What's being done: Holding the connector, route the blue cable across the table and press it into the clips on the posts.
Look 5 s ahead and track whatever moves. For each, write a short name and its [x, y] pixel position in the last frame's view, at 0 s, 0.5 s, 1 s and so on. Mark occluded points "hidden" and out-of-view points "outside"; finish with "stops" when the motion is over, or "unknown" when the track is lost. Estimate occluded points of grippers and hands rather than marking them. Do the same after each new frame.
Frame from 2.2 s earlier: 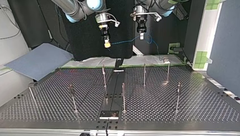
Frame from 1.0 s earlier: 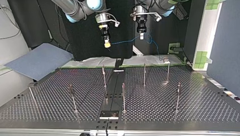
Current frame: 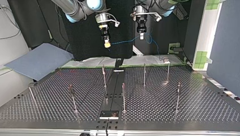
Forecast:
blue cable with connector: [143, 37] [143, 37] [143, 37] [143, 37] [143, 37] [143, 37] [143, 37] [144, 36] [144, 35] [147, 38] [151, 43]
robot's left gripper: [142, 39] [142, 39] [142, 39] [142, 39] [142, 39] [141, 39] [141, 39] [139, 37] [139, 35] [143, 39] [150, 48]
robot's right gripper: [108, 45] [108, 45] [108, 45] [108, 45] [108, 45] [108, 45] [108, 45] [111, 42] [111, 39] [115, 44] [120, 53]

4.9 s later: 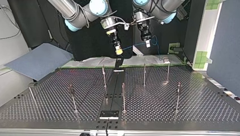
blue cable with connector: [150, 41] [156, 49] [160, 54] [161, 60] [165, 68] [166, 72] [168, 76] [168, 79] [169, 82] stops
robot's left gripper: [148, 47] [160, 52] [169, 55] [176, 63] [182, 71] [186, 78] [193, 83] [192, 88] [198, 94] [192, 94] [189, 91]
robot's right gripper: [120, 51] [122, 58] [130, 60] [134, 67] [136, 77] [139, 78] [141, 80] [142, 81] [141, 83] stops

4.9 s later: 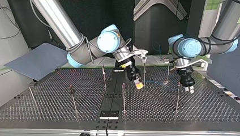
blue cable with connector: [168, 82] [167, 80] [167, 80] [167, 80] [166, 81] [166, 81] [166, 81] [167, 81] [167, 78] [166, 72] [165, 67]
robot's left gripper: [190, 92] [183, 83] [175, 74] [176, 72] [171, 76] [170, 86] [169, 93] [169, 94] [169, 89] [163, 77] [159, 68]
robot's right gripper: [140, 83] [140, 83] [139, 82] [138, 82] [137, 83] [136, 83] [136, 83] [136, 83] [135, 82] [133, 76] [131, 69]

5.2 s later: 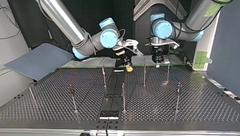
blue cable with connector: [164, 66] [164, 64] [163, 63] [161, 65] [160, 69] [159, 71] [159, 71] [158, 72] [157, 71] [157, 68] [157, 67]
robot's left gripper: [158, 67] [156, 66] [155, 65] [155, 68] [156, 75] [157, 78] [157, 78] [158, 78] [159, 77] [155, 70] [153, 65]
robot's right gripper: [130, 67] [128, 64] [126, 62] [123, 65] [121, 67] [118, 69] [116, 70] [113, 71] [114, 71] [116, 70] [116, 69]

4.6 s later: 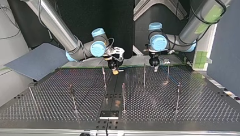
blue cable with connector: [157, 68] [157, 67] [157, 67] [157, 67] [157, 67] [157, 67] [157, 67] [157, 67] [156, 67] [154, 67] [152, 69]
robot's left gripper: [154, 69] [153, 64] [147, 62] [140, 61] [138, 64] [134, 67] [133, 69] [134, 69] [133, 70] [135, 75] [136, 83]
robot's right gripper: [116, 70] [116, 69] [116, 69] [115, 70] [116, 70] [114, 70] [114, 70] [114, 70] [113, 73] [109, 77] [104, 79]

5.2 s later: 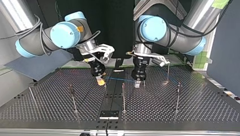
blue cable with connector: [151, 69] [150, 70] [148, 72] [147, 73] [145, 74] [145, 73] [145, 72] [144, 71] [143, 70] stops
robot's left gripper: [137, 87] [136, 86] [136, 90] [137, 97] [135, 96] [137, 93] [136, 86] [132, 81] [123, 77] [108, 76] [106, 84]
robot's right gripper: [103, 79] [101, 81] [99, 84] [98, 88] [91, 90] [90, 90] [90, 90] [90, 90] [85, 91] [84, 90] [82, 90]

